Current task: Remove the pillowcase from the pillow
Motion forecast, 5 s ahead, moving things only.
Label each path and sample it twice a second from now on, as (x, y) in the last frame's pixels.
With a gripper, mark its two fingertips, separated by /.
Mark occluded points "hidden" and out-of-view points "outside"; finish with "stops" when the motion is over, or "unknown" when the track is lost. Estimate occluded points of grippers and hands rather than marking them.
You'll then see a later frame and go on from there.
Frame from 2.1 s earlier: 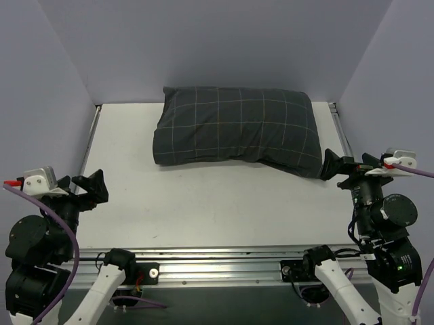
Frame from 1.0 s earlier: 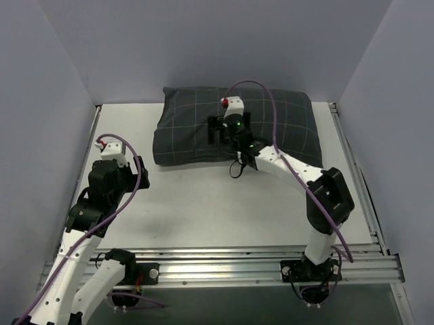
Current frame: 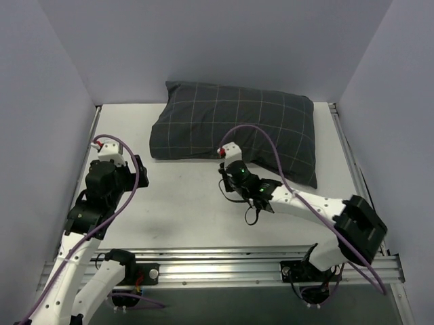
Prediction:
dark gray checked pillowcase: (239, 127) (239, 126) (236, 124) (229, 134) (231, 185) (240, 183) (229, 172) (223, 169) (211, 164) (182, 154) (178, 153)
robot's left gripper: (121, 171)/(145, 168) (121, 171)/(145, 169) (121, 172)/(146, 169) (121, 171)/(146, 169) (145, 142)/(168, 139) (192, 179)/(209, 174) (183, 183)/(200, 178) (199, 171)/(218, 176) (195, 170)/(215, 172) (188, 164)/(210, 167) (227, 181)/(247, 194)
robot's right gripper: (223, 176)/(226, 175) (225, 147)/(244, 159) (218, 134)/(222, 139) (218, 158)/(220, 159) (255, 168)/(274, 175) (255, 161)/(274, 170) (230, 138)/(249, 141) (260, 149)/(283, 154) (235, 155)/(253, 158) (227, 130)/(246, 133) (263, 157)/(281, 164)

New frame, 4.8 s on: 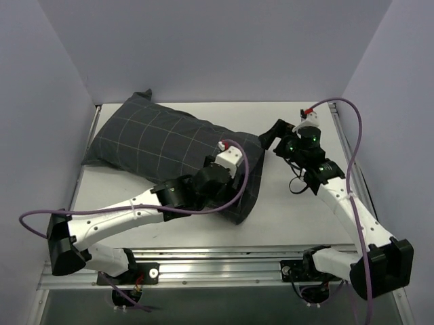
robot's left gripper: (221, 177)/(242, 188) (227, 187)/(237, 194) (224, 186)/(224, 186) (219, 181)/(219, 181) (213, 177)/(230, 185) (216, 175)/(236, 186) (216, 176)/(235, 187) (219, 178)/(237, 189) (220, 175)/(233, 181) (223, 175)/(223, 175) (223, 174)/(223, 174)
robot's right gripper: (260, 137)/(278, 144) (259, 175)/(274, 183) (252, 182)/(265, 188) (246, 186)/(256, 191) (233, 180)/(242, 183) (229, 171)/(238, 173) (232, 171)/(234, 171) (229, 162)/(230, 162) (227, 162)/(228, 162) (233, 160)/(242, 162) (240, 181)/(255, 187)

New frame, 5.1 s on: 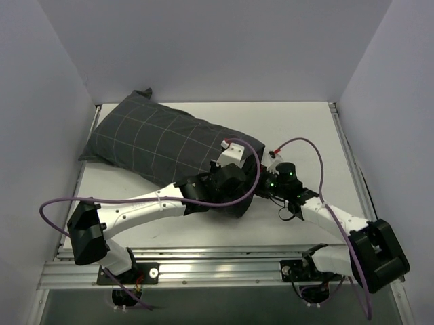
dark gray checked pillowcase: (174, 151) (174, 151) (172, 150) (173, 149) (179, 147) (185, 146) (187, 142) (199, 147) (204, 145) (204, 143) (200, 141)
white pillow: hidden hidden hidden hidden (177, 147) (183, 144) (185, 141) (196, 147) (200, 144) (199, 142) (197, 141)
robot's left gripper: (223, 175)/(223, 175) (222, 176)/(222, 176) (222, 175)/(222, 175) (205, 185)/(205, 185) (190, 181)/(190, 181) (206, 186)/(206, 186) (193, 174)/(193, 174) (194, 176)/(195, 176) (185, 173)/(207, 172) (200, 179)/(218, 186) (205, 191)/(208, 192)
robot's right gripper: (232, 183)/(247, 189) (221, 177)/(233, 182) (213, 183)/(223, 188) (214, 181)/(215, 182) (219, 173)/(221, 174) (221, 157)/(224, 158) (224, 160)/(227, 161) (230, 184)/(232, 184) (231, 171)/(233, 171) (226, 157)/(228, 157) (225, 155)/(227, 156)

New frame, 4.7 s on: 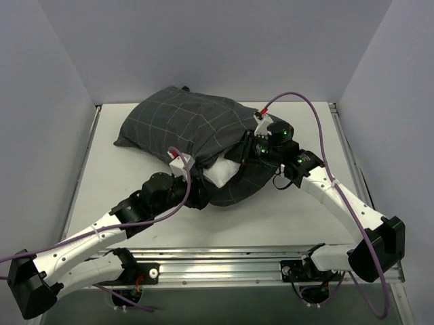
dark gray checked pillowcase: (203, 142) (197, 140) (190, 139) (194, 141) (195, 142) (194, 142) (194, 142) (194, 142) (194, 142) (192, 142) (188, 144)
white pillow: (199, 140) (196, 142) (193, 145) (195, 147) (195, 147) (195, 148) (195, 148) (195, 148) (194, 147) (192, 147) (189, 148)
robot's left gripper: (202, 187)/(215, 193) (193, 181)/(194, 180) (184, 180)/(194, 178) (180, 189)/(199, 187) (201, 172)/(222, 178) (256, 184)/(268, 198) (245, 182)/(253, 198) (245, 174)/(252, 189) (243, 181)/(243, 181) (242, 180)/(242, 180) (231, 187)/(231, 187)
robot's right gripper: (226, 156)/(229, 156) (222, 157)/(225, 157) (228, 184)/(231, 185) (228, 192)/(233, 193) (240, 183)/(261, 184) (273, 161)/(292, 171) (272, 158)/(288, 169) (268, 159)/(283, 169) (266, 161)/(278, 172) (267, 160)/(274, 167) (272, 154)/(273, 155)

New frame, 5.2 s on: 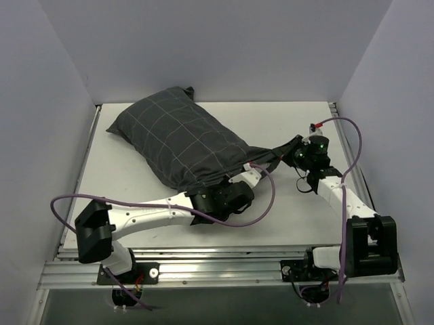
dark gray checked pillowcase: (186, 146) (190, 153) (190, 152) (181, 159) (173, 160) (176, 157) (176, 157) (174, 157) (171, 157) (174, 155) (175, 154)
white pillow: (187, 149) (189, 152) (189, 152) (188, 162) (179, 161) (178, 159) (178, 158) (177, 158) (174, 158) (176, 156) (177, 156)
robot's left gripper: (223, 189)/(223, 189) (219, 184)/(219, 184) (224, 183)/(224, 183) (228, 201)/(228, 201) (238, 190)/(238, 190) (243, 179)/(243, 179) (243, 179)/(243, 179) (244, 178)/(244, 178) (232, 177)/(239, 180) (205, 171)/(222, 179) (206, 188)/(217, 192)
robot's right gripper: (273, 150)/(274, 151) (262, 168)/(263, 168) (258, 161)/(259, 162) (236, 134)/(237, 134) (231, 141)/(245, 144) (250, 150)/(268, 157) (248, 163)/(261, 174) (238, 163)/(250, 174) (229, 165)/(230, 166) (230, 156)/(232, 157) (230, 158)/(232, 159)

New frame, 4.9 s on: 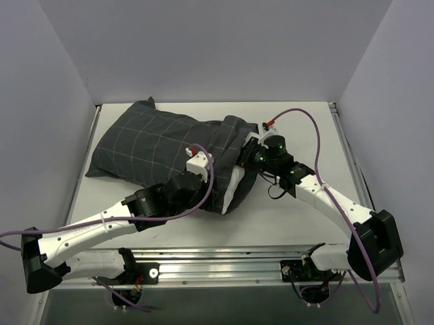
dark gray checked pillowcase: (174, 154) (176, 153) (182, 148) (183, 145) (187, 142) (188, 148) (186, 153) (182, 154) stops
white pillow: (177, 156) (180, 155) (186, 151) (190, 150) (195, 149) (194, 153) (192, 156) stops
robot's left gripper: (208, 189)/(220, 193) (210, 189)/(210, 189) (200, 193)/(200, 193) (174, 181)/(174, 181) (189, 178)/(201, 177) (206, 176)/(225, 186) (228, 159)/(245, 173) (200, 175)/(203, 176) (180, 178)/(191, 176) (190, 171)/(212, 177) (196, 172)/(217, 187)
robot's right gripper: (230, 157)/(232, 159) (231, 159)/(233, 160) (235, 146)/(237, 147) (232, 149)/(234, 151) (236, 153)/(238, 154) (240, 157)/(243, 158) (242, 161)/(245, 161) (240, 163)/(244, 163) (240, 161)/(242, 161) (241, 160)/(244, 161) (239, 157)/(242, 157)

